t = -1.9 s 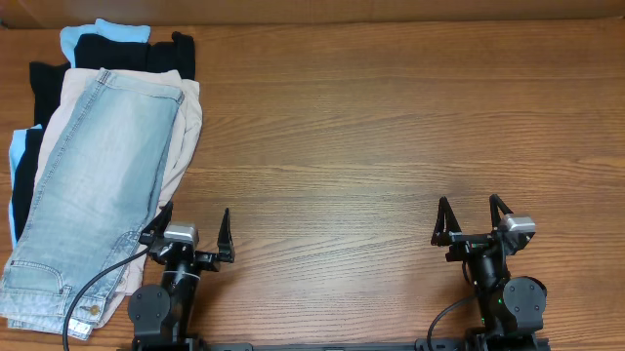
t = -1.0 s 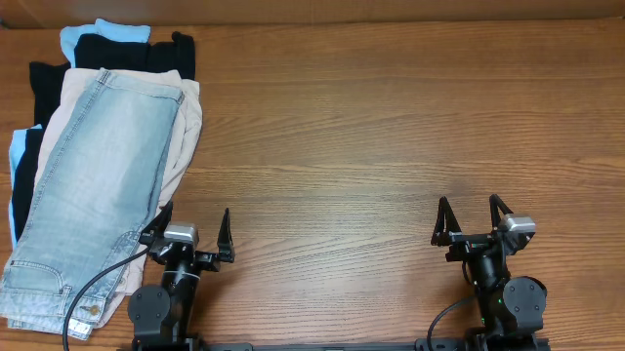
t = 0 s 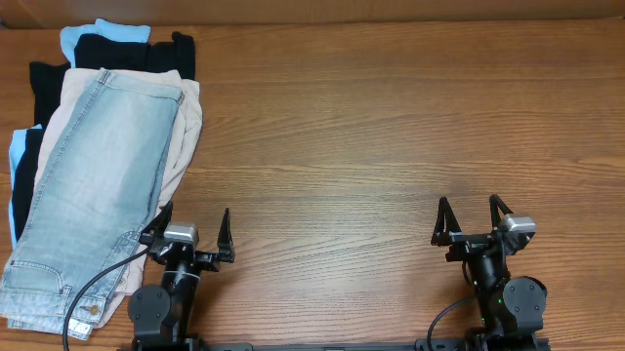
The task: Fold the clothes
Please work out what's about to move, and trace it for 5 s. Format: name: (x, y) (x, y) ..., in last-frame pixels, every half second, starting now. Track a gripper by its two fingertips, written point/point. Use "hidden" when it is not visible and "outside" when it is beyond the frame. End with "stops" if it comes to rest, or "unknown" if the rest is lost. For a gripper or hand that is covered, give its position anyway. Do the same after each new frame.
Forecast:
robot's left gripper: (174, 203)/(226, 210) (174, 203)/(226, 210) (174, 203)/(226, 210) (174, 203)/(226, 210) (174, 203)/(226, 210) (173, 200)/(226, 208) (171, 195)/(228, 209) (175, 156)/(232, 174) (178, 121)/(230, 132) (145, 132)/(198, 134) (140, 173)/(174, 169)
robot's right gripper: (443, 198)/(491, 197) (443, 198)/(491, 197) (443, 198)/(491, 197) (443, 198)/(491, 197) (443, 198)/(491, 197) (446, 196)/(494, 193) (447, 198)/(499, 187) (457, 184)/(516, 170) (418, 148)/(464, 143) (393, 152)/(429, 153) (394, 150)/(428, 151)

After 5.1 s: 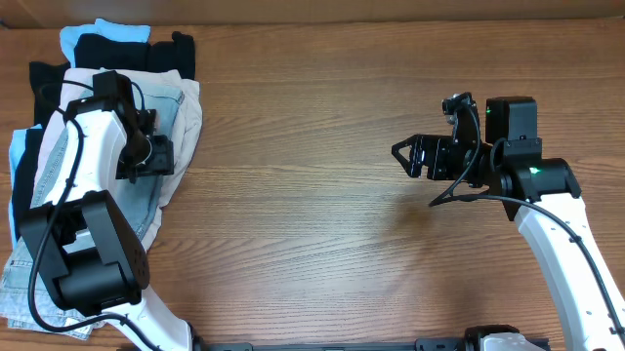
light blue denim shorts: (93, 197) (93, 197) (93, 197) (93, 197) (93, 197) (100, 185) (200, 168) (322, 153) (347, 150) stops
robot's left gripper: (142, 174)/(170, 171) (152, 175)/(153, 175) (152, 172)/(153, 172) (139, 168)/(163, 165) (158, 174)/(158, 174) (129, 137)/(129, 137) (255, 81)/(256, 81) (412, 146)/(423, 155) (321, 113)/(362, 134) (229, 125)/(271, 130) (237, 158)/(266, 161)
robot's right gripper: (394, 150)/(428, 151) (395, 151)/(428, 151) (395, 151)/(428, 152) (398, 149)/(432, 150) (400, 148)/(435, 150) (409, 142)/(435, 145) (515, 102)/(558, 115) (593, 114)/outside (597, 112)/outside (572, 117)/(607, 149) (572, 117)/(607, 149)

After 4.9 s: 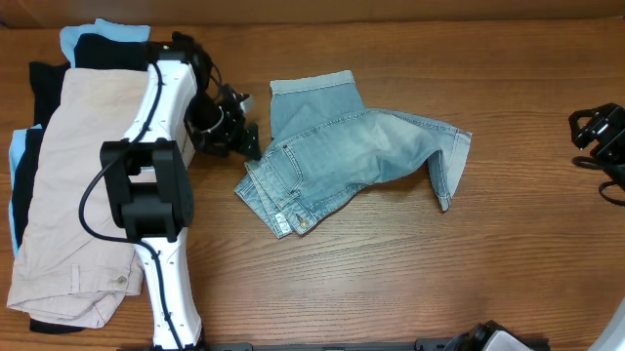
light blue denim shorts: (347, 150) (346, 151) (344, 149) (337, 140) (337, 140) (337, 140) (337, 140) (330, 133) (306, 115) (313, 114) (311, 112)
robot's left gripper: (231, 155)/(261, 157) (263, 163)/(268, 164) (259, 144)/(261, 144) (270, 109)/(270, 109) (213, 92)/(250, 104) (224, 114)/(252, 125) (239, 123)/(239, 123) (230, 85)/(231, 85) (244, 36)/(244, 36) (245, 30)/(245, 30) (243, 28)/(243, 28)
robot's right gripper: (572, 116)/(607, 149) (572, 117)/(607, 149) (572, 117)/(607, 149) (571, 117)/(606, 150) (566, 120)/(599, 153) (565, 121)/(598, 153) (565, 121)/(598, 153) (559, 120)/(591, 149) (469, 116)/(503, 132) (411, 109)/(441, 116) (394, 124)/(421, 130)

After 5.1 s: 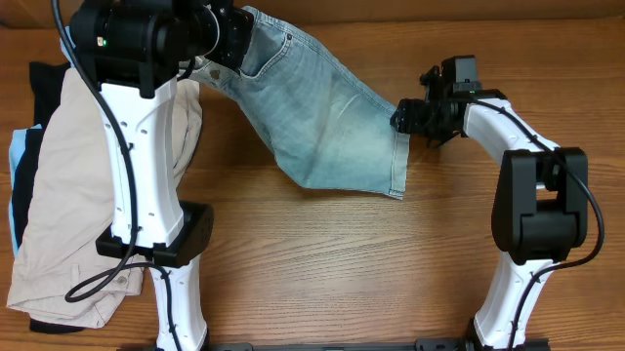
light blue denim shorts: (311, 111) (312, 106) (352, 74) (382, 99) (386, 146) (398, 131) (388, 136) (383, 138) stops
robot's left gripper: (243, 28)/(243, 28) (243, 28)/(243, 28) outside (256, 7)/(256, 7) (265, 41)/(266, 42) (302, 13)/(302, 14) (275, 1)/(324, 13) outside (212, 27)/(277, 38) (241, 51)/(294, 60) (243, 53)/(295, 62)
robot's right gripper: (392, 121)/(419, 127) (389, 122)/(389, 122) (531, 56)/(531, 56) outside outside (595, 79)/(596, 79) (540, 67)/(571, 96) (532, 87)/(567, 119) (464, 157)/(505, 181) (407, 219)/(438, 237) (417, 252)/(430, 262)

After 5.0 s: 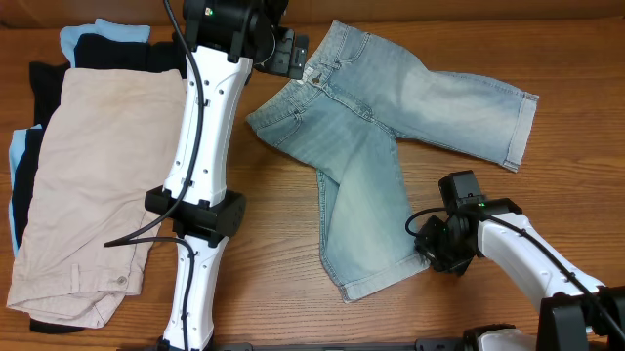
light blue denim shorts: (383, 138) (395, 137) (417, 137) (419, 138) (419, 138) (405, 142) (370, 154) (348, 162) stops
robot's left gripper: (243, 53)/(295, 62) (243, 53)/(295, 62) (242, 52)/(295, 62) (278, 40)/(320, 64) (333, 72)/(359, 105) (306, 102)/(336, 128) (240, 157)/(280, 165) (220, 130)/(266, 131) (168, 120)/(235, 114) (174, 241)/(213, 200) (217, 223)/(240, 197)
robot's right gripper: (420, 254)/(429, 261) (455, 230)/(456, 231) (528, 195)/(529, 196) (515, 161)/(542, 198) (515, 148)/(546, 183) (515, 149)/(545, 184) (496, 147)/(529, 179) (506, 132)/(543, 166) (518, 187)/(564, 226) (494, 195)/(534, 233) (489, 191)/(523, 227)

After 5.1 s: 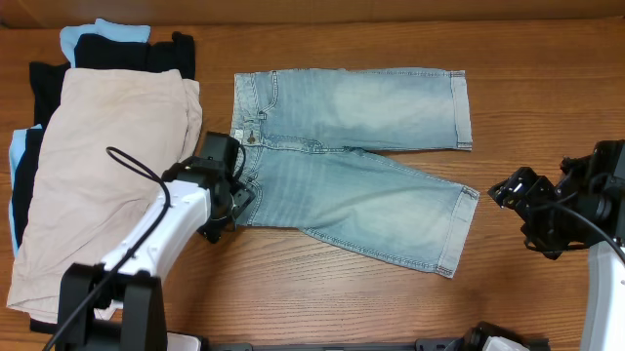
light blue denim shorts: (348, 162) (348, 162) (348, 162) (348, 162) (347, 162) (346, 160) (346, 154) (347, 150) (351, 144) (343, 135) (330, 128)
robot's left gripper: (217, 229)/(239, 203) (219, 221)/(238, 202) (230, 212)/(231, 211) (227, 218)/(234, 212) (231, 214)/(231, 213) (232, 213)/(232, 213) (219, 174)/(219, 174) (212, 175)/(212, 175) (224, 174)/(224, 174) (234, 135)/(234, 135) (174, 94)/(217, 73)
robot's right gripper: (489, 192)/(522, 226) (483, 204)/(510, 234) (462, 240)/(480, 268) (435, 247)/(452, 273) (433, 258)/(447, 279) (435, 268)/(435, 269) (483, 193)/(484, 194) (507, 190)/(508, 191) (510, 160)/(511, 161) (479, 115)/(481, 117) (426, 52)/(461, 69)

